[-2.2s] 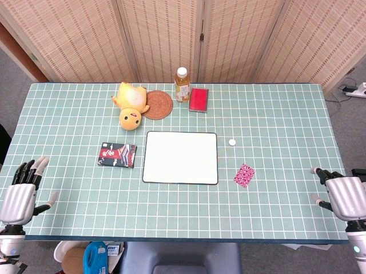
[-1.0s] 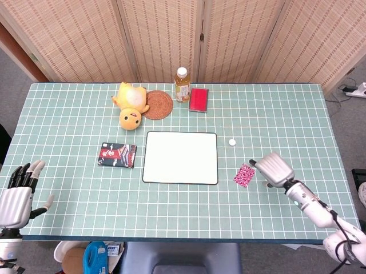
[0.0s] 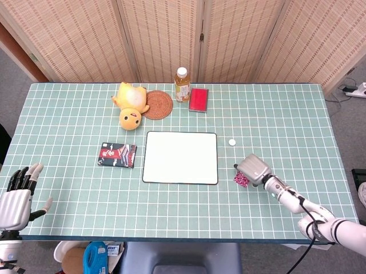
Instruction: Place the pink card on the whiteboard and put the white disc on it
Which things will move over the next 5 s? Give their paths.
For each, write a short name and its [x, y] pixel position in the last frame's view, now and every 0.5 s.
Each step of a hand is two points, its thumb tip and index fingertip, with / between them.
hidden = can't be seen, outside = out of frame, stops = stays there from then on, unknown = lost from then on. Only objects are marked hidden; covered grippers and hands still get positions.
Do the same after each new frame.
pink patterned card: [244, 175] [244, 175] [244, 175] [244, 175] [244, 175] [243, 174] [242, 171] [235, 163] [210, 158] [192, 158] [190, 158]
right robot hand: [249, 182]/[235, 168] [249, 182]/[236, 167] [248, 182]/[235, 167] [248, 182]/[235, 167] [248, 181]/[235, 167] [248, 180]/[235, 166] [248, 177]/[236, 164] [242, 170]/[230, 156] [216, 165]/[204, 150] [197, 164]/[182, 149] [204, 158]/[187, 140]

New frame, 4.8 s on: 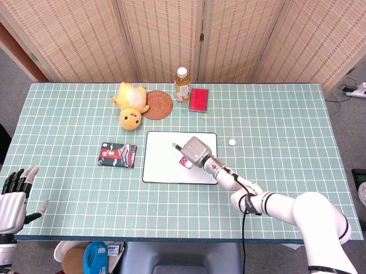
left robot hand: [46, 201]/[37, 167] [46, 200]/[37, 167] [46, 201]/[37, 167] [45, 202]/[34, 168] [44, 201]/[34, 168] [43, 201]/[33, 168] [43, 202]/[33, 169] stops
right robot hand: [193, 164]/[173, 144] [220, 148]/[208, 133] [233, 148]/[222, 132] [234, 146]/[225, 136] [232, 144]/[228, 138] [232, 145]/[228, 138] [232, 145]/[227, 138] [232, 145]/[226, 138] [225, 146]/[219, 139] [211, 152]/[205, 144] [197, 157]/[190, 149]

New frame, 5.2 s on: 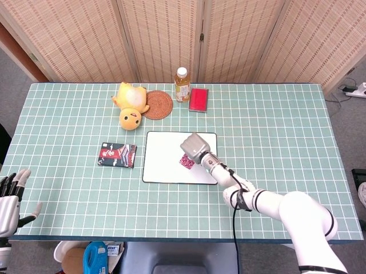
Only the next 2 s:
left robot hand: [40, 204]/[29, 171] [40, 203]/[29, 171] [42, 200]/[31, 167] [49, 194]/[40, 161] [54, 192]/[46, 158]
right robot hand: [192, 159]/[185, 151] [195, 157]/[184, 143] [225, 149]/[214, 129] [282, 157]/[278, 136] [322, 190]/[321, 167]

